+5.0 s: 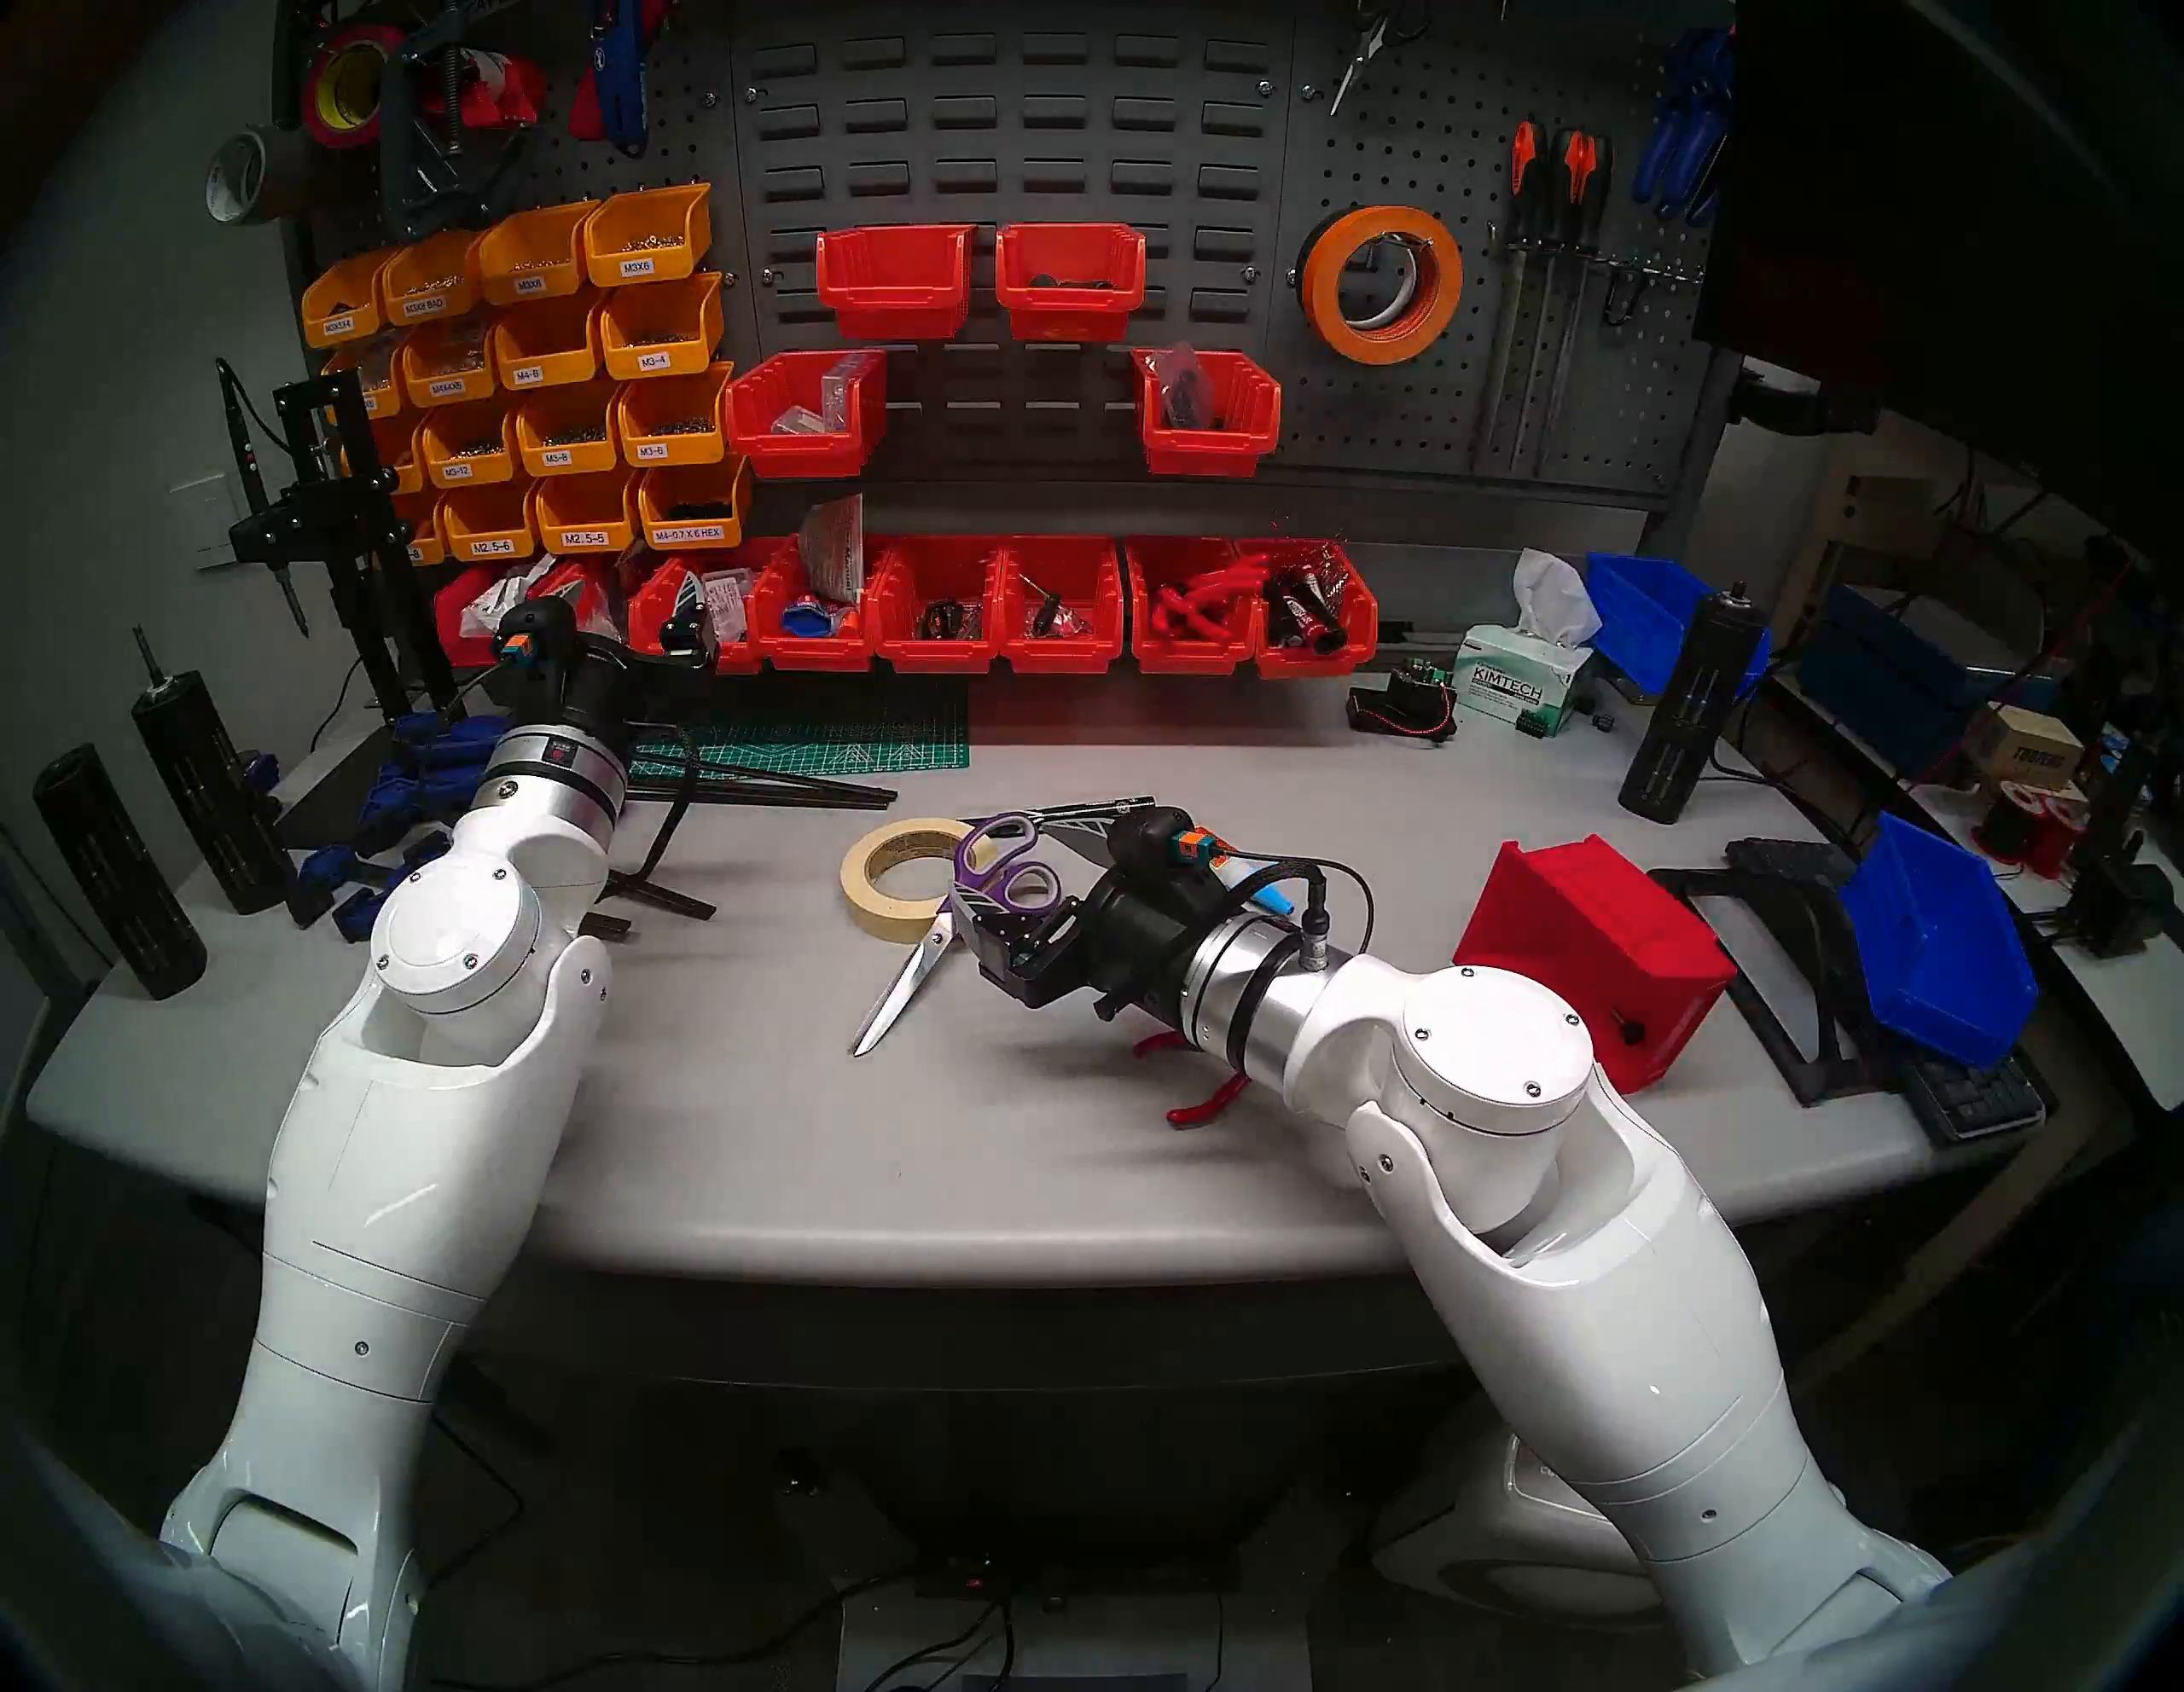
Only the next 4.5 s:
robot's right gripper: (1087, 858)/(998, 916) (1050, 825)/(962, 872) (1059, 804)/(968, 843) (1069, 808)/(975, 844) (1088, 807)/(993, 844) (1101, 832)/(1010, 872) (1085, 818)/(998, 866) (1093, 803)/(1009, 845) (1117, 788)/(1039, 808) (1077, 845)/(1011, 876)

